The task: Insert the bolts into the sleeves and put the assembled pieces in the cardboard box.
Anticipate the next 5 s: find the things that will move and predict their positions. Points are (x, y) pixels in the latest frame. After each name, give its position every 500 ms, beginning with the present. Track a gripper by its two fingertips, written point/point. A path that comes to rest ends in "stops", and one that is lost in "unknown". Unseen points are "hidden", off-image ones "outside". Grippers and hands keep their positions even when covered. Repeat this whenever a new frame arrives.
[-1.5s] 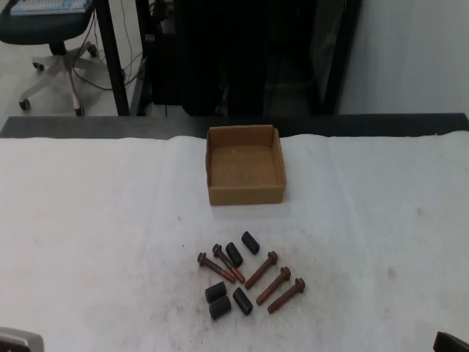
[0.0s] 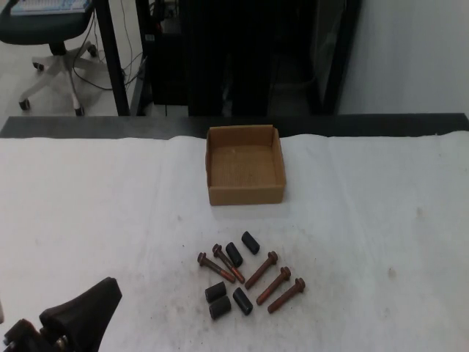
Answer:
left gripper: (111, 279)/(119, 287) (134, 261)/(142, 270) (157, 243)/(166, 253) (184, 235)/(192, 245) (210, 227)/(218, 237) (230, 221)/(238, 233) (239, 216)/(248, 235) (276, 231)/(289, 241) (260, 254)/(273, 265) (261, 257)/(272, 267) (262, 260)/(270, 268)
right gripper: outside outside (451, 213)/(450, 225) (389, 219)/(389, 232) (327, 226)/(329, 239) (294, 228)/(296, 240) (303, 222)/(306, 234) (377, 216)/(378, 228) (380, 205)/(381, 217) stops

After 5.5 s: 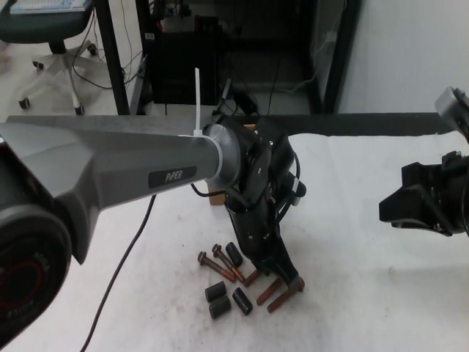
rusty bolt: (262, 269) (257, 148) (155, 228) (112, 268) (109, 272) (108, 271) (107, 270) (120, 233) (152, 142) (179, 90) (207, 83)
black sleeve: hidden (251, 243) (251, 243) (251, 243) (251, 243) (250, 243) (250, 244) (253, 223) (260, 168) (278, 183) (285, 198)
left gripper: (262, 263)/(269, 269) (259, 136)/(267, 144) (159, 213)/(167, 223) (116, 253)/(125, 262) (112, 256)/(122, 266) (111, 254)/(121, 264) (110, 253)/(120, 263) (122, 213)/(132, 224) (153, 114)/(161, 129) (179, 60)/(186, 76) (206, 55)/(213, 70)
right gripper: (380, 205)/(382, 218) (378, 203)/(380, 216) (297, 172)/(298, 184) (251, 177)/(246, 187) (249, 214)/(237, 221) (254, 234)/(241, 239) (254, 238)/(243, 243) (256, 218)/(248, 225) (262, 161)/(256, 173) (279, 172)/(273, 192) (286, 187)/(278, 211)

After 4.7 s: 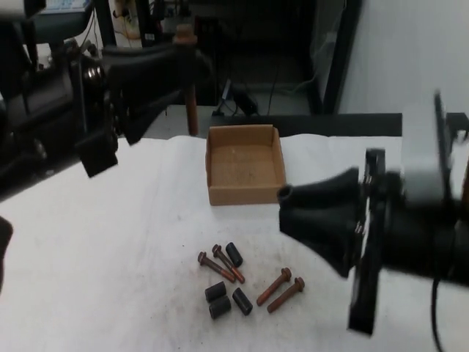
rusty bolt: (189, 79) (220, 85) (250, 91) (265, 92) (270, 88) (274, 86) (272, 88) (262, 82) (267, 93) (270, 107) (270, 121)
black sleeve: (289, 207) (283, 193) (277, 179) (274, 168) (273, 159) (273, 152) stops
left gripper: (188, 51)/(195, 66) (218, 57)/(225, 73) (248, 64)/(256, 79) (263, 64)/(271, 80) (267, 59)/(277, 75) (271, 56)/(280, 72) (270, 59)/(278, 76) (258, 53)/(268, 69) (264, 62)/(273, 79) (266, 75)/(274, 93) (265, 92)/(276, 110)
right gripper: (289, 195)/(283, 219) (284, 182)/(275, 206) (278, 169)/(268, 193) (276, 159)/(264, 183) (275, 150)/(263, 174) (275, 144)/(262, 167) (274, 147)/(262, 171) (274, 147)/(262, 171) (274, 147)/(262, 169) (275, 146)/(262, 168) (275, 144)/(263, 165)

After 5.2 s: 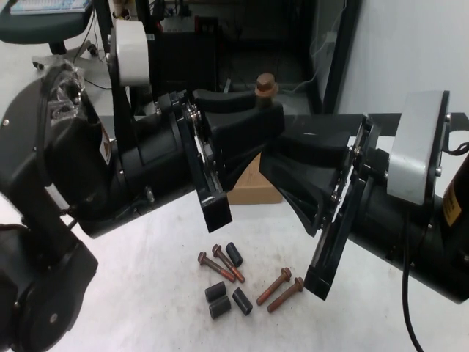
rusty bolt: (270, 127) (270, 124) (275, 152) (294, 114) (279, 76) (254, 133) (247, 169) (245, 176) (245, 177) hidden hidden
black sleeve: (273, 152) (273, 150) (275, 152) (294, 107) (278, 70) (253, 128) (247, 168) (245, 175) (245, 176) hidden hidden
left gripper: (264, 98)/(277, 118) (256, 79)/(275, 106) (243, 45)/(271, 65) (182, 77)/(210, 88) (130, 154)/(163, 161) (127, 183)/(159, 191) (127, 183)/(159, 191) (165, 205)/(196, 218) (198, 257)/(219, 275) (255, 246)/(272, 272) (268, 253)/(286, 272)
right gripper: (276, 143)/(264, 164) (276, 142)/(263, 161) (278, 143)/(266, 163) (296, 99)/(287, 114) (281, 62)/(274, 75) (256, 122)/(248, 130) (246, 121)/(247, 142) (246, 72)/(248, 90) (317, 102)/(317, 119) (361, 211)/(362, 226) (403, 219)/(403, 235)

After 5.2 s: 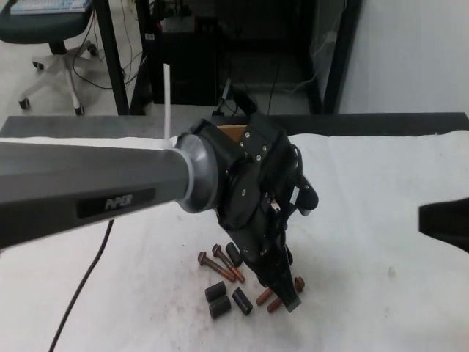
rusty bolt: (274, 286) (274, 286) (274, 285) (273, 284) (272, 276) (260, 219) (214, 81) (155, 184) (153, 226) (147, 221) (147, 221)
left gripper: (268, 260)/(287, 274) (268, 272)/(285, 285) (270, 274)/(283, 285) (271, 276)/(281, 285) (272, 270)/(279, 277) (260, 210)/(267, 219) (213, 62)/(222, 72) (158, 159)/(168, 172) (155, 197)/(165, 213) (151, 193)/(160, 209) (151, 193)/(160, 209)
right gripper: (421, 210)/(421, 227) (427, 227)/(428, 245) (427, 228)/(428, 245) (428, 228)/(428, 246) (428, 229)/(428, 246) (425, 220)/(425, 238) (410, 177)/(409, 194) (319, 188)/(317, 202) (256, 172)/(247, 184) (244, 212)/(229, 221) (244, 238)/(229, 246)

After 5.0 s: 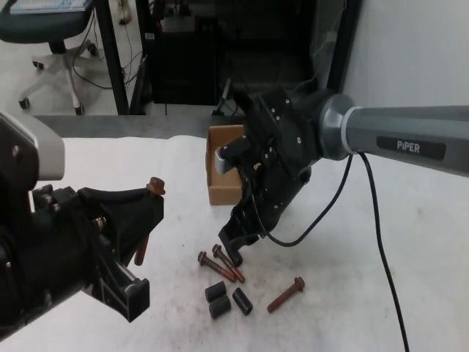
rusty bolt: (147, 221) (147, 221) (147, 221) (151, 203) (172, 117) (192, 30) (222, 6) (234, 20) (233, 42) (237, 43) (243, 47)
black sleeve: (234, 254) (234, 254) (236, 253) (239, 241) (251, 205) (263, 170) (272, 115) (262, 131) (263, 114) (263, 121) (263, 121)
left gripper: (151, 193)/(160, 209) (151, 193)/(160, 209) (151, 193)/(160, 209) (154, 177)/(163, 192) (171, 96)/(178, 105) (187, 16)/(193, 17) (215, 0)/(220, 0) (230, 1)/(235, 5) (231, 6)/(236, 23) (234, 6)/(241, 22) (241, 10)/(250, 26)
right gripper: (244, 238)/(229, 246) (242, 248)/(228, 255) (240, 250)/(230, 255) (243, 237)/(234, 244) (254, 199)/(246, 213) (265, 160)/(258, 182) (274, 106)/(264, 132) (264, 121)/(256, 146) (265, 103)/(255, 130) (265, 110)/(255, 136) (265, 110)/(256, 136)

